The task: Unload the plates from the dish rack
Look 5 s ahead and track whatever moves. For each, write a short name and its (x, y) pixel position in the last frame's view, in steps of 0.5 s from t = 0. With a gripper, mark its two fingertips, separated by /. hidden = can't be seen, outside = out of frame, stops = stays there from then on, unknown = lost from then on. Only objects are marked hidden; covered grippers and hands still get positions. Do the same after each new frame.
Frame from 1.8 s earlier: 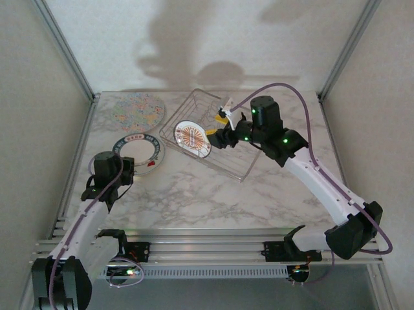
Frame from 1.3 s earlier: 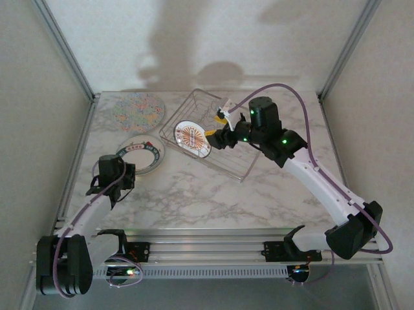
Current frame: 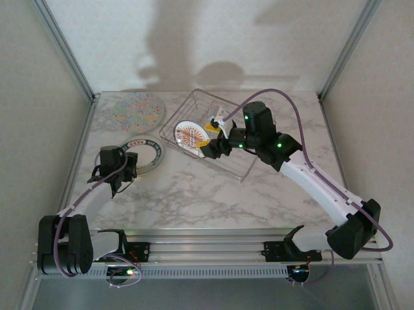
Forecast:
orange sunburst plate: (192, 139) (192, 139) (192, 139) (192, 139) (192, 139) (192, 139) (192, 139) (193, 138) (194, 137) (197, 126) (205, 113)
robot's left gripper: (135, 166)/(136, 157) (135, 170)/(136, 160) (135, 172)/(136, 162) (136, 174)/(137, 160) (138, 169)/(139, 154) (155, 129)/(160, 117) (166, 118)/(174, 109) (173, 113)/(182, 107) (172, 114)/(182, 107) (173, 113)/(182, 107) (176, 114)/(186, 107)
robot's right gripper: (198, 145)/(205, 129) (197, 145)/(204, 130) (198, 145)/(205, 129) (198, 143)/(206, 128) (202, 139)/(212, 128) (199, 131)/(208, 123) (194, 130)/(199, 125) (194, 132)/(197, 130) (196, 130)/(197, 128) (198, 117)/(200, 116) (220, 98)/(222, 97)

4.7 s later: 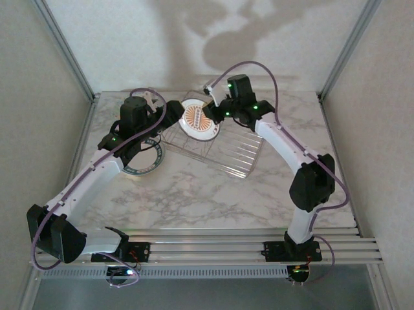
orange sunburst plate: (199, 119) (209, 108) (219, 97) (223, 90) (219, 90) (186, 95) (143, 125) (137, 152) stops
robot's left gripper: (173, 113)/(182, 106) (186, 115)/(195, 108) (206, 113)/(214, 106) (213, 103)/(213, 103) (210, 103)/(210, 102) (177, 106)/(177, 105) (134, 143)/(134, 142) (132, 167)/(132, 166) (134, 168)/(134, 167) (135, 167)/(135, 165) (135, 172)/(135, 163)
robot's right gripper: (203, 109)/(205, 108) (232, 92)/(234, 91) (240, 86)/(241, 87) (239, 87)/(240, 88) (241, 85)/(247, 89) (233, 103)/(245, 99) (215, 128)/(225, 114) (211, 136)/(220, 121) (208, 139)/(216, 124) stops

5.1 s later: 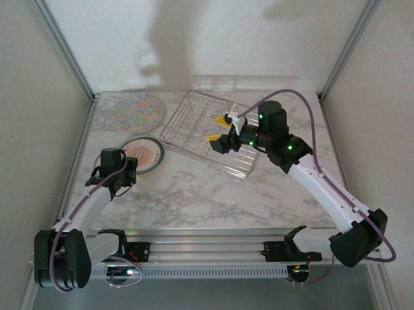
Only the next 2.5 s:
robot's left gripper: (134, 172)/(135, 162) (132, 183)/(134, 160) (111, 139)/(120, 117) (74, 179)/(90, 159) (87, 158)/(106, 144) (101, 152)/(121, 142)
robot's right gripper: (207, 138)/(215, 122) (206, 138)/(215, 122) (251, 105)/(278, 101) (285, 157)/(307, 164) (270, 149)/(291, 151) (268, 153)/(290, 154)

